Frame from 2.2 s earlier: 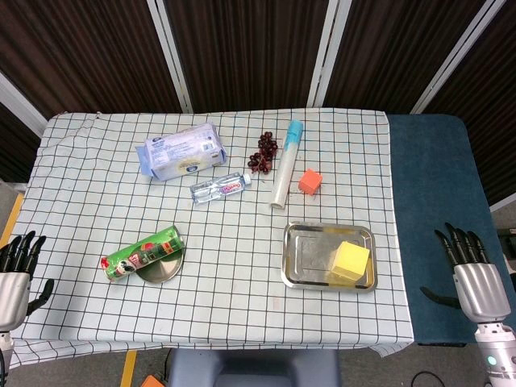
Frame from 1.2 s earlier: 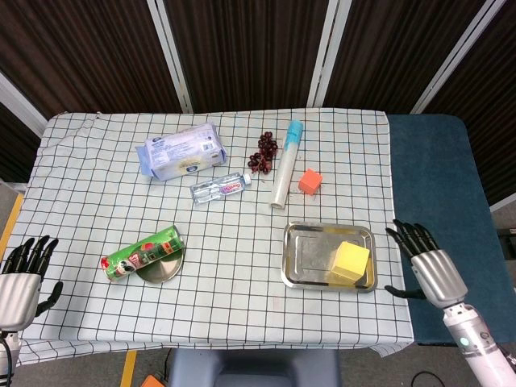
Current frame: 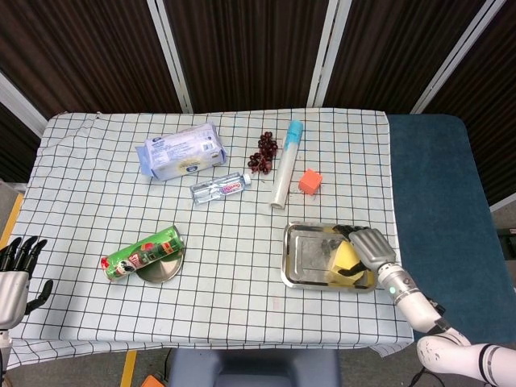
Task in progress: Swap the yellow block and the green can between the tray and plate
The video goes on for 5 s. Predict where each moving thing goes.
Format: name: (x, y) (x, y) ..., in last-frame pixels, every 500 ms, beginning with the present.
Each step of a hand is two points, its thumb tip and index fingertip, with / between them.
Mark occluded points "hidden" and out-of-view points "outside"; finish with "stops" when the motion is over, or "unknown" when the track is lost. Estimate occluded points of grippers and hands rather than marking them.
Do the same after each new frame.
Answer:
yellow block: (349, 261) (341, 253) (285, 237) (242, 223) (226, 222) stops
green can: (143, 253) (143, 253) (143, 253) (143, 253) (143, 253) (143, 253) (143, 253) (143, 253) (149, 250) (182, 259) (223, 279)
left hand: (50, 281)/(46, 239) (52, 281)/(48, 241) (55, 284)/(53, 244) (53, 284)/(51, 245) (55, 285)/(54, 245) (66, 283)/(66, 243) (104, 275)/(107, 233) (133, 275)/(141, 231) (146, 269)/(156, 229) (176, 276)/(190, 242) (214, 296)/(234, 264)
right hand: (339, 272)/(334, 228) (329, 263)/(331, 235) (273, 248)/(273, 221) (236, 235)/(231, 202) (255, 239)/(242, 193) (328, 255)/(317, 200) (414, 278)/(425, 220) (415, 284)/(427, 227) (413, 285)/(424, 227) (415, 286)/(428, 228) (420, 288)/(435, 230)

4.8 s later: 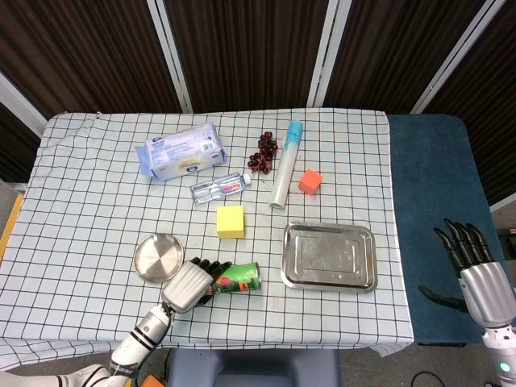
yellow block: (230, 222) (230, 222) (230, 222) (230, 222) (230, 222) (232, 222) (229, 226) (188, 230) (144, 239) (140, 245) (143, 250)
left hand: (211, 297)/(231, 264) (217, 296)/(239, 265) (205, 274)/(225, 238) (215, 255)/(234, 220) (223, 244)/(240, 210) (226, 241)/(244, 207) (226, 240)/(240, 209) (185, 245)/(197, 211) (143, 255)/(152, 219) (135, 261)/(145, 226) (131, 267)/(138, 229)
right hand: (419, 287)/(435, 229) (421, 289)/(437, 231) (419, 291)/(434, 233) (417, 294)/(429, 235) (414, 294)/(425, 236) (414, 294)/(422, 235) stops

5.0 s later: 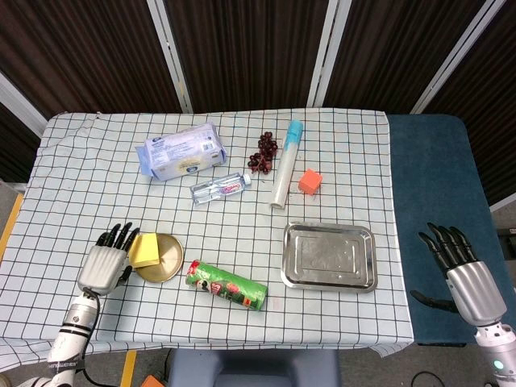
green can: (227, 285) (227, 285) (227, 285) (227, 285) (223, 280) (226, 272) (254, 258) (322, 245) (349, 253) (352, 256) (353, 257)
left hand: (131, 267)/(138, 229) (76, 279)/(76, 238) (63, 283)/(63, 241) (65, 284)/(66, 242) (68, 285)/(69, 244) stops
right hand: (410, 292)/(419, 233) (370, 291)/(368, 231) (301, 287)/(286, 231) (252, 294)/(234, 244) (231, 298)/(217, 256) (231, 292)/(223, 256) (259, 278)/(255, 244) (327, 267)/(327, 232) (360, 275)/(352, 239) (358, 277)/(352, 223) (403, 269)/(417, 214)

